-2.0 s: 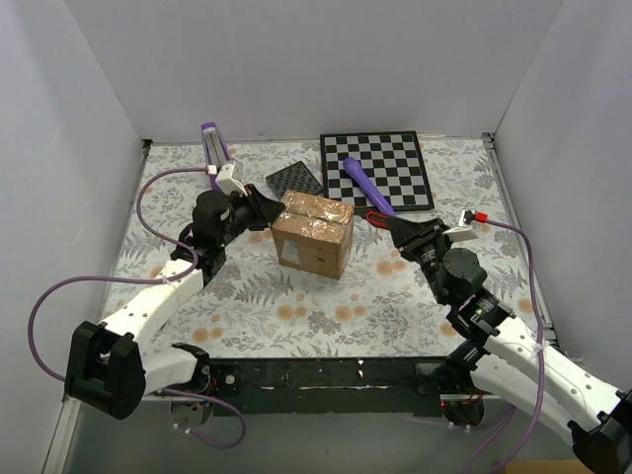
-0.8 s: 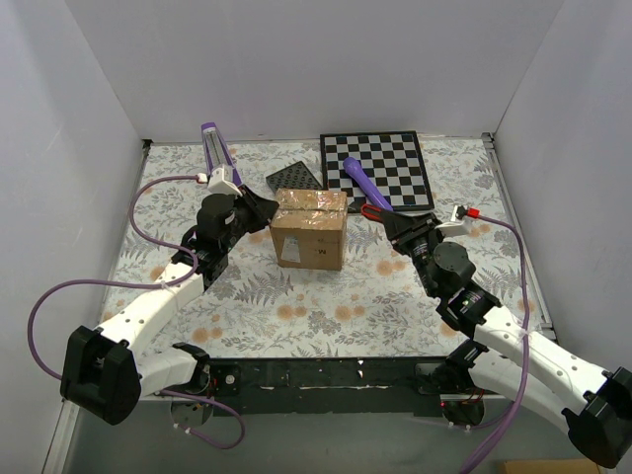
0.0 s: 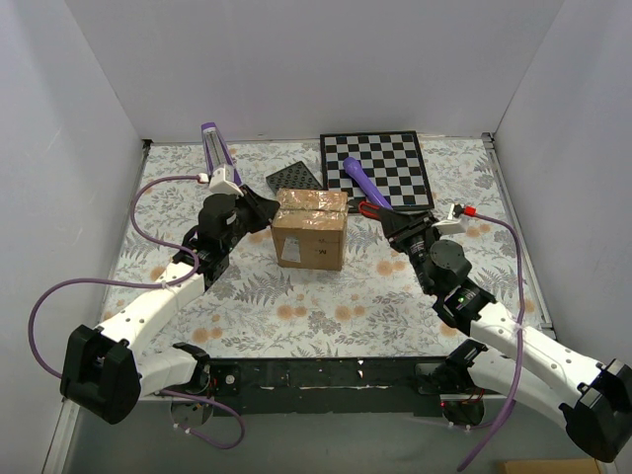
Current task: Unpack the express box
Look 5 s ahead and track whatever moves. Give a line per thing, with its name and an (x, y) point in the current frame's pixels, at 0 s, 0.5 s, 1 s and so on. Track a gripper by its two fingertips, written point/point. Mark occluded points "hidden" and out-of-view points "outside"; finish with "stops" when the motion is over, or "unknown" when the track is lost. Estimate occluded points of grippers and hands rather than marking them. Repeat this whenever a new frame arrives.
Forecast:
taped cardboard box: (309, 229) (309, 229) (307, 231) (306, 232) (304, 233) (304, 236) (304, 239) stops
robot's left gripper: (274, 204)/(278, 202) (274, 204)/(277, 202) (269, 208)/(279, 201) (256, 199)/(287, 188) (270, 175)/(302, 170) (267, 205)/(296, 201) (260, 209)/(290, 203) (291, 180)/(319, 188) (290, 178)/(315, 187) (236, 213)/(261, 194) (254, 252)/(274, 229)
robot's right gripper: (382, 209)/(385, 212) (379, 211)/(382, 214) (379, 214)/(382, 217) (378, 215)/(381, 218) (375, 214)/(378, 217) (367, 209)/(371, 212) (364, 210)/(369, 212) (366, 213)/(371, 214) stops

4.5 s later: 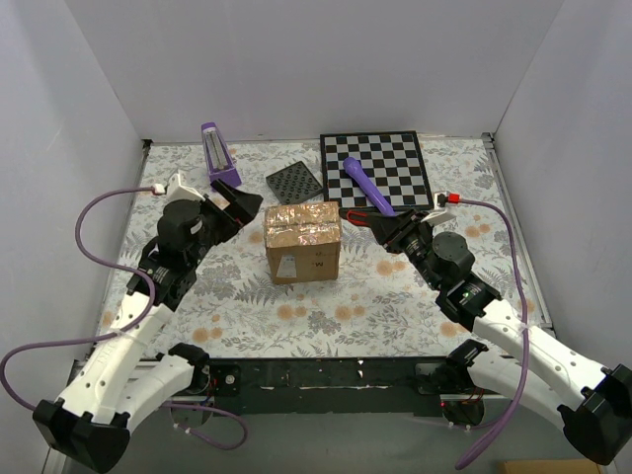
red and black utility knife: (361, 218) (361, 218) (364, 219) (368, 221) (373, 222) (374, 221) (370, 219) (367, 217) stops
robot's left gripper: (235, 216)/(260, 196) (255, 251)/(275, 229) (269, 235)/(280, 226) (275, 228)/(277, 227) (276, 228)/(278, 227) (268, 229)/(270, 228) stops
robot's right gripper: (369, 216)/(373, 217) (368, 215)/(372, 217) (371, 217)/(375, 218) (374, 218)/(378, 219) (382, 221)/(386, 223) (397, 216)/(401, 218) (384, 218)/(387, 221) (380, 215)/(383, 218) (380, 213)/(383, 216) (377, 215)/(380, 218) (374, 217)/(377, 220)

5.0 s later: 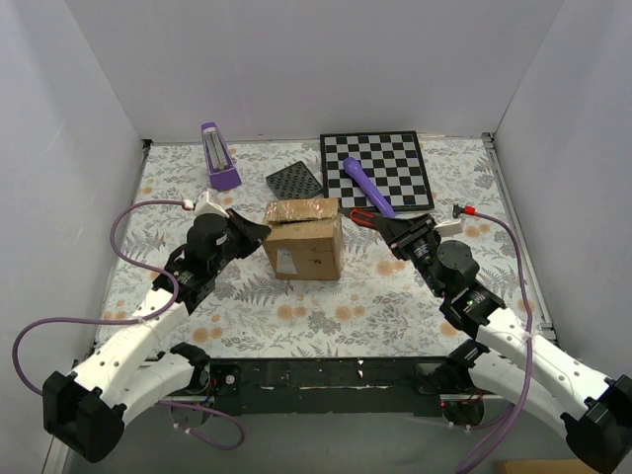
taped cardboard box: (303, 239) (298, 242) (294, 246) (295, 250) (293, 252) (290, 253) (287, 254) (284, 255) (283, 264) (283, 274) (284, 274)
red and black utility knife: (363, 218) (360, 225) (359, 232) (359, 237) (356, 240) (352, 242) (349, 245) (345, 248) (338, 265) (331, 282) (332, 277)
robot's left gripper: (265, 228)/(267, 227) (260, 227)/(262, 225) (256, 228)/(258, 227) (256, 228)/(258, 227) (252, 228)/(254, 226) (248, 229)/(250, 227) (247, 226)/(249, 225) (242, 223)/(244, 221) (241, 225)/(243, 223) (242, 230)/(248, 221) (238, 239)/(254, 222)
robot's right gripper: (374, 217)/(377, 220) (369, 223)/(372, 226) (368, 228)/(370, 231) (370, 235)/(372, 238) (364, 237)/(366, 241) (360, 245)/(362, 247) (356, 246)/(357, 249) (353, 252)/(355, 255) (346, 274)/(347, 276) (345, 282)/(347, 283) (348, 282)/(350, 283)

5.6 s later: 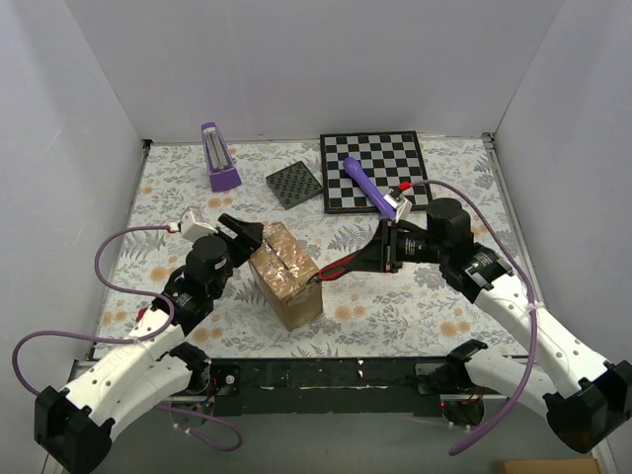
taped cardboard box: (285, 275) (282, 258) (279, 242) (284, 242) (291, 244) stops
red and black utility knife: (334, 271) (335, 245) (337, 219) (345, 224) (353, 235) (356, 235) (356, 230) (355, 227) stops
robot's left gripper: (244, 239)/(261, 224) (222, 245)/(245, 225) (213, 236)/(242, 217) (223, 221)/(252, 203) (247, 220)/(270, 208) (253, 224)/(265, 218) (257, 225)/(260, 223) (255, 225)/(258, 223) (256, 224)/(258, 223) (251, 229)/(269, 216) (256, 227)/(269, 217)
robot's right gripper: (346, 263)/(349, 263) (347, 239)/(350, 239) (345, 212)/(349, 212) (360, 221)/(364, 221) (369, 235)/(372, 237) (367, 234)/(369, 237) (371, 225)/(373, 228) stops

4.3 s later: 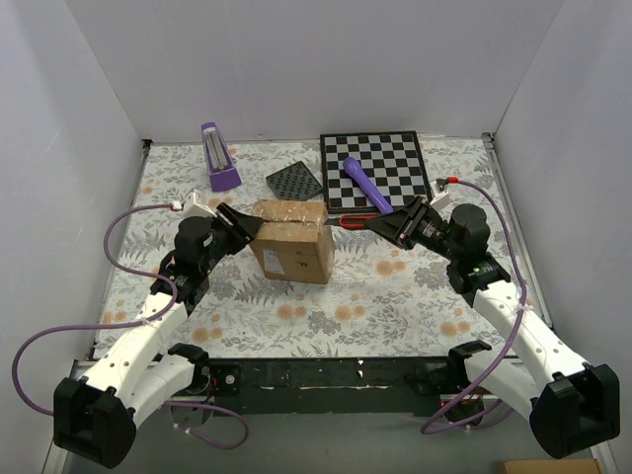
taped cardboard box: (292, 241) (293, 243) (293, 246) (294, 247) (301, 246) (318, 240) (323, 237) (323, 233) stops
red and black utility knife: (354, 221) (356, 222) (357, 224) (354, 228) (359, 228) (372, 218) (376, 215) stops
robot's left gripper: (251, 227)/(262, 219) (254, 227)/(271, 214) (256, 231)/(267, 222) (260, 231)/(264, 227) (253, 232)/(263, 224) (242, 230)/(261, 214) (242, 223)/(262, 206) (248, 224)/(267, 208) (275, 218)/(295, 208) (287, 201)/(298, 199) (292, 205)/(294, 205)
robot's right gripper: (366, 220)/(368, 223) (368, 223)/(370, 225) (370, 223)/(372, 225) (363, 228)/(365, 231) (367, 230)/(369, 233) (380, 219)/(384, 221) (399, 216)/(405, 217) (412, 211)/(418, 213) (391, 216)/(395, 218) (388, 216)/(392, 218) (386, 217)/(390, 219)

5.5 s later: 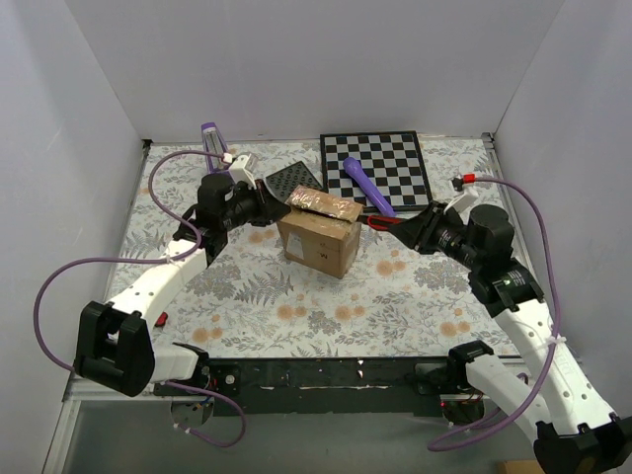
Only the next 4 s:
taped cardboard box: (320, 231) (317, 226) (315, 226) (308, 232) (299, 242) (287, 251) (269, 254) (269, 255) (273, 258)
red and black utility knife: (381, 223) (404, 214) (390, 197) (368, 214) (347, 235) (339, 251) (335, 247) (333, 245) (335, 233)
robot's left gripper: (286, 207)/(288, 207) (272, 202)/(288, 202) (249, 202)/(272, 197) (245, 250)/(267, 236) (257, 239)/(277, 226) (251, 232)/(272, 221) (240, 235)/(262, 221) (240, 235)/(252, 227) (252, 233)/(258, 229)
robot's right gripper: (391, 225)/(396, 226) (408, 217)/(414, 218) (392, 198)/(398, 199) (360, 203)/(365, 204) (347, 237)/(352, 236) (342, 253)/(347, 252) (337, 248)/(343, 247) (334, 246)/(340, 245) (337, 242)/(342, 240)

